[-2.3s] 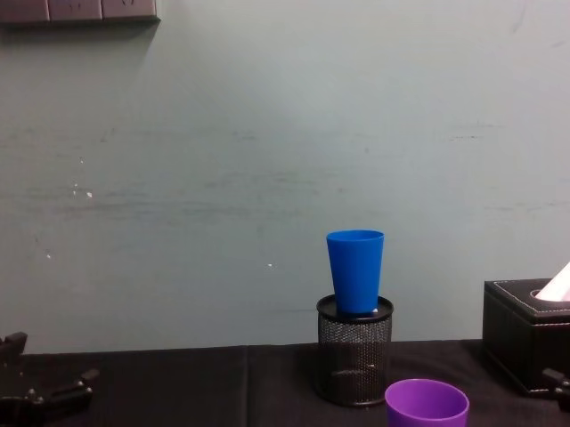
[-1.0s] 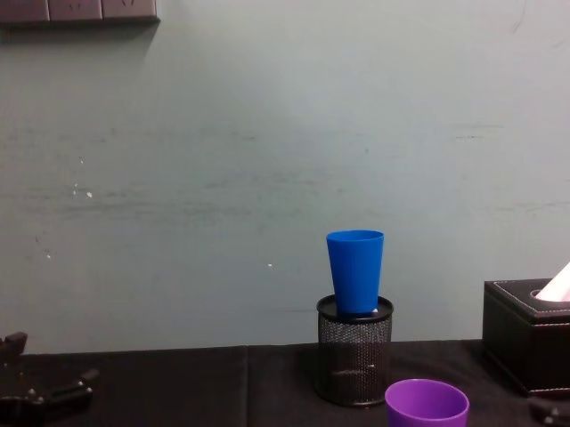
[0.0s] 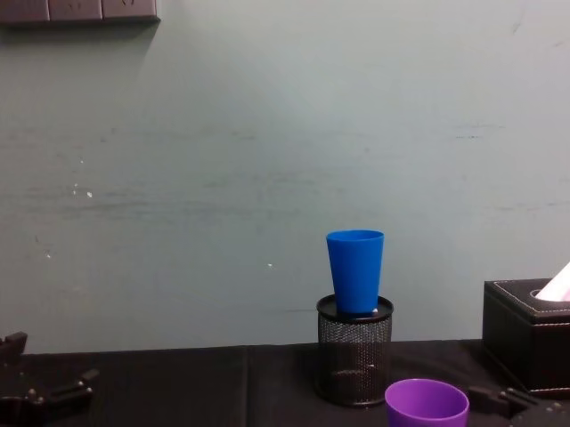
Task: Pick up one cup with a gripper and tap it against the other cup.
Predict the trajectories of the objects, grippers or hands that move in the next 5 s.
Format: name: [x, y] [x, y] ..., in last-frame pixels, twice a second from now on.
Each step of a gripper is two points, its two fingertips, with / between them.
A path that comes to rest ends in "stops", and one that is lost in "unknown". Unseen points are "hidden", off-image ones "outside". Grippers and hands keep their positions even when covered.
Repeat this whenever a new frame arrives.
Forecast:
purple plastic cup: [427, 422] [426, 421] [425, 409] [429, 370] [436, 326] stops
robot's right gripper: outside/[470, 397] outside/[432, 397] [379, 418]/[419, 392] [384, 333]/[425, 314] [388, 299]/[429, 283] stops

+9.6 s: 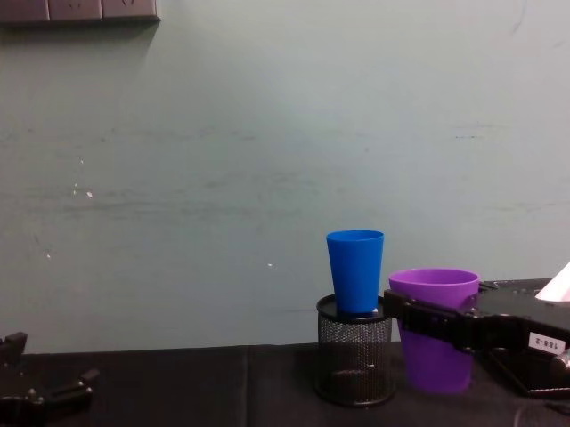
purple plastic cup: [435, 328] [435, 328] [435, 328] [435, 328] [422, 321] [390, 303] [377, 291] [375, 288] [372, 287] stops
robot's right gripper: [387, 301]/[429, 286] [387, 301]/[429, 286] [387, 301]/[429, 286] [387, 301]/[429, 286] [384, 296]/[425, 282] [344, 279]/[385, 270] [339, 265]/[380, 257] [338, 263]/[380, 257] stops

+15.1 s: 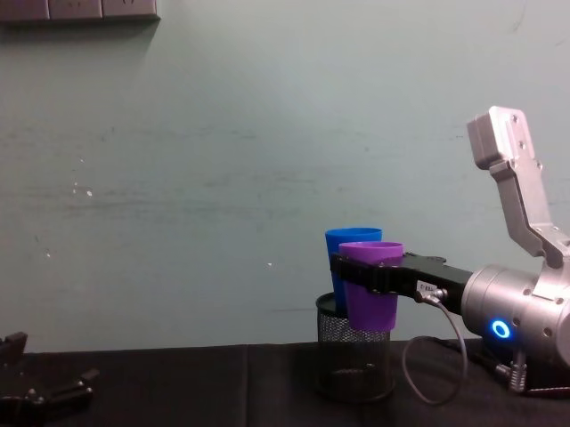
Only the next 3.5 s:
purple plastic cup: [371, 285] [387, 323] [402, 361] [418, 399] [422, 411] [426, 420] stops
robot's right gripper: [335, 261]/[377, 256] [346, 261]/[389, 256] [369, 299]/[418, 290] [372, 383]/[422, 365] [373, 404]/[426, 386] [381, 341]/[452, 322] [505, 340]/outside [512, 360]/outside

